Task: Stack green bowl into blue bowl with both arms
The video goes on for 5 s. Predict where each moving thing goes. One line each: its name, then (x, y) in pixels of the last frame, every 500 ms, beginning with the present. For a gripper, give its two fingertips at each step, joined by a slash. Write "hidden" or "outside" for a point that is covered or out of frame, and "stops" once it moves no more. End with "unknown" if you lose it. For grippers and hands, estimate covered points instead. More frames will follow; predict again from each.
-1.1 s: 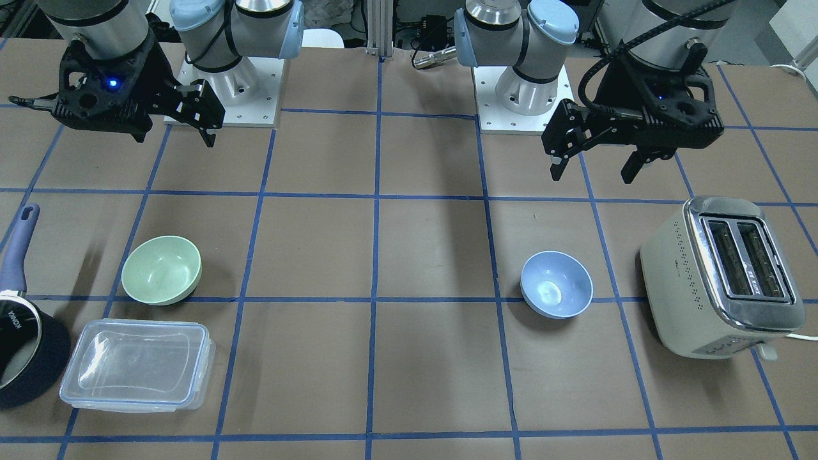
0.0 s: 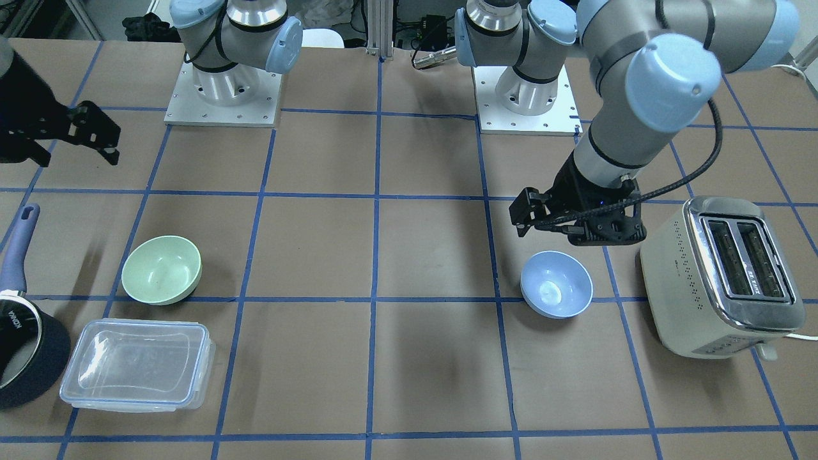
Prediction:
green bowl: (161, 270) (161, 270) (161, 270) (161, 270) (161, 270) (153, 267) (144, 264) (147, 261) (219, 256) (290, 251) (322, 256)
blue bowl: (556, 284) (556, 284) (556, 284) (534, 280) (504, 275) (458, 274) (413, 274) (374, 273) stops
robot's left gripper: (574, 231)/(522, 232) (549, 262)/(503, 263) (541, 272)/(501, 273) (517, 279)/(509, 279) (467, 276)/(464, 276) (382, 268)/(380, 268) (357, 275)/(354, 275) (357, 269)/(337, 270) (446, 267)/(392, 265) (553, 230)/(495, 227) (592, 183)/(532, 177)
robot's right gripper: (116, 163)/(52, 165) (100, 224)/(46, 224) (141, 252)/(94, 253) (156, 267)/(114, 268) (154, 268)/(135, 269) (133, 267)/(130, 267) (110, 266)/(107, 266) (115, 268)/(112, 268) (145, 268)/(142, 269) (251, 259)/(247, 259) (331, 251)/(327, 252)

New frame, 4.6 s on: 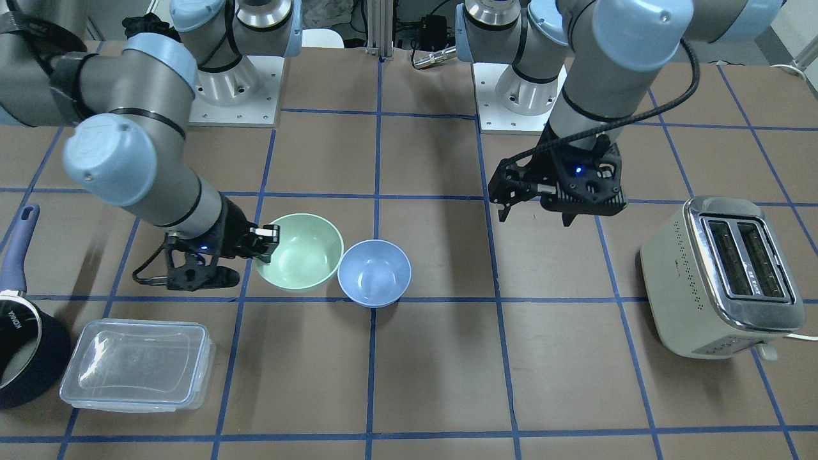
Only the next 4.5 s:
green bowl: (300, 250) (326, 257) (351, 263) (373, 268) stops
robot's left gripper: (561, 221)/(503, 217) (594, 182)/(534, 176) (603, 196)/(541, 192) (603, 200)/(542, 196) (604, 198)/(542, 194) stops
robot's right gripper: (267, 257)/(263, 257) (334, 251)/(331, 252) (343, 255)/(339, 255) (347, 259)/(320, 262) (271, 246)/(216, 246) (187, 187)/(123, 181) (202, 159)/(139, 154) (215, 153)/(152, 150) stops

